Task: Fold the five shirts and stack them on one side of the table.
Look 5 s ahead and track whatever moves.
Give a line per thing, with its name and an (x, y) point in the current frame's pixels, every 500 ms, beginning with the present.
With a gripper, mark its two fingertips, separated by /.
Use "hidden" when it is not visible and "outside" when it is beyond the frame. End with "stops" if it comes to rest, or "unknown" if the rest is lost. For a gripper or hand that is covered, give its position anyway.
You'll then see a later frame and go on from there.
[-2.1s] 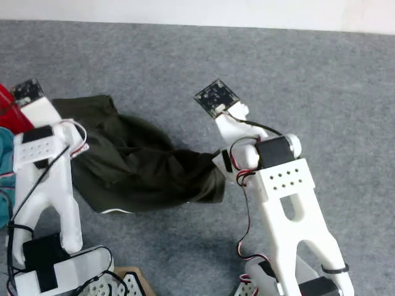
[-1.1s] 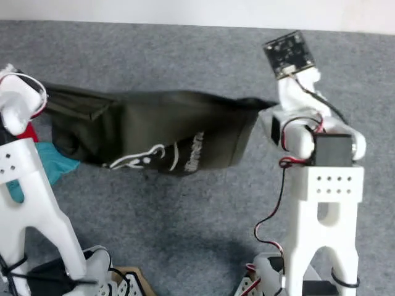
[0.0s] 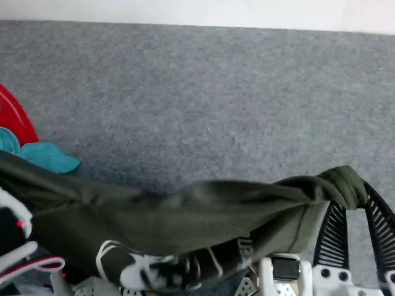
dark olive green T-shirt: (162, 226) (145, 164) (160, 138) (176, 111) (176, 127) (176, 143) (175, 151) (175, 154) (175, 156) (177, 157) (179, 158)
left gripper: outside outside outside (68, 10)/(63, 14) (86, 52)/(81, 56) (104, 94)/(99, 97) (113, 128)/(107, 131) (116, 157)/(107, 160) (118, 180)/(106, 183) (111, 174)/(94, 182) (101, 168)/(82, 180)
right gripper: (339, 189)/(356, 183) (312, 109)/(325, 107) (293, 67)/(304, 65) (275, 26)/(282, 23) (268, 59)/(274, 56) (260, 92)/(266, 89) (259, 117)/(265, 114) (262, 137)/(269, 133) (264, 153)/(272, 148) (262, 151)/(276, 144) (251, 153)/(269, 145)

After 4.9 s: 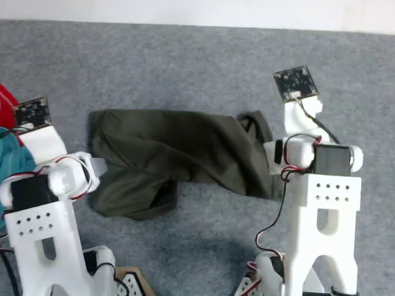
left gripper: (105, 169)/(85, 181) (86, 163)/(70, 175) (68, 158)/(54, 169) (57, 155)/(45, 165) (58, 155)/(46, 166) (59, 155)/(47, 166) (66, 162)/(54, 173) stops
right gripper: (260, 149)/(278, 141) (216, 170)/(231, 160) (172, 191)/(183, 179) (146, 203)/(155, 188) (144, 198)/(154, 182) (141, 193)/(151, 176) (147, 185)/(157, 169) (145, 191)/(155, 175) (143, 191)/(149, 181) (147, 182)/(150, 177) (153, 175)/(156, 170)

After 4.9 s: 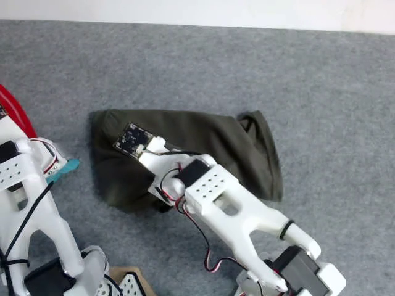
left gripper: (68, 164)/(56, 175) (68, 163)/(56, 174) (68, 163)/(56, 174) (70, 162)/(58, 172) (76, 160)/(64, 170) (54, 161)/(42, 173) (32, 163)/(21, 175) (11, 167)/(5, 179) outside outside outside
right gripper: (152, 174)/(156, 169) (154, 178)/(157, 173) (162, 179)/(166, 175) (168, 175)/(173, 169) (162, 189)/(171, 175) (150, 196)/(160, 181) (139, 204)/(149, 187) (132, 210)/(142, 192) (128, 216)/(136, 199) (126, 217)/(131, 207) (124, 208)/(127, 202)

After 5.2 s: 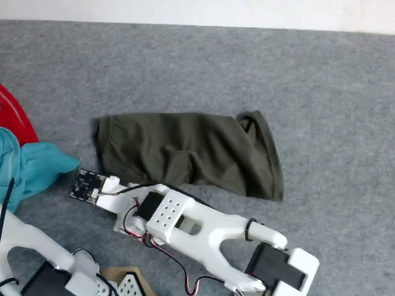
dark olive green T-shirt: (183, 158) (188, 154) (190, 150) (190, 149) (190, 149) (190, 149) (190, 149) (190, 150) (190, 150) (188, 153) (188, 153)
left gripper: outside outside outside outside outside (4, 173)/(0, 184) (4, 173)/(0, 184) (6, 173)/(1, 184) (9, 173)/(2, 184) (16, 172)/(6, 184) (50, 158)/(38, 169)
right gripper: (123, 203)/(126, 197) (125, 171)/(128, 166) (125, 146)/(130, 140) (131, 147)/(137, 138) (137, 165)/(146, 151) (143, 170)/(154, 155) (147, 166)/(156, 154) (159, 150)/(167, 141) (173, 132)/(180, 124) (169, 133)/(179, 123) (162, 146)/(174, 134)

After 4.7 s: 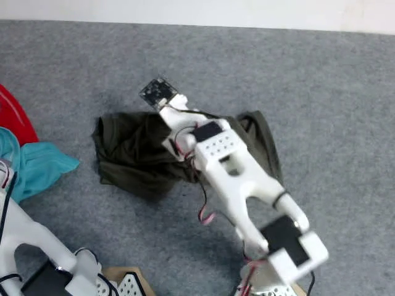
left gripper: (17, 171)/(7, 183) (73, 150)/(59, 159) (128, 128)/(111, 136) (131, 135)/(115, 141) (119, 143)/(104, 149) (100, 147)/(88, 155) (105, 147)/(93, 153) (109, 147)/(98, 151) (112, 147)/(101, 150) (108, 149)/(97, 152) (109, 149)/(98, 152)
right gripper: (162, 137)/(173, 126) (162, 152)/(174, 139) (161, 166)/(175, 152) (166, 166)/(181, 153) (166, 166)/(181, 153) (166, 166)/(181, 153) (166, 166)/(181, 153) (166, 166)/(181, 153) (162, 166)/(177, 153) (144, 163)/(158, 149) (136, 148)/(149, 135)

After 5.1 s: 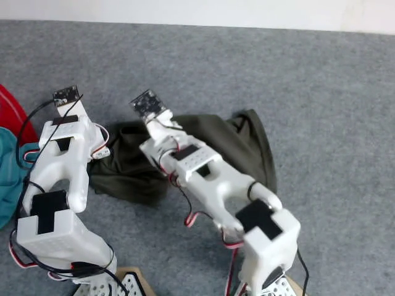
left gripper: (109, 149)/(98, 152) (109, 149)/(98, 152) (103, 143)/(92, 148) (115, 133)/(103, 138) (132, 149)/(121, 152) (127, 153)/(116, 157) (122, 154)/(111, 158) (120, 151)/(109, 155) (108, 136)/(97, 142) (108, 135)/(97, 141) (112, 138)/(101, 144)
right gripper: (141, 142)/(154, 130) (154, 133)/(168, 122) (142, 148)/(156, 134) (142, 148)/(156, 134) (143, 147)/(157, 134) (135, 157)/(147, 143) (137, 162)/(149, 148) (142, 160)/(154, 147) (150, 158)/(162, 145) (148, 171)/(160, 157) (144, 188)/(155, 173)

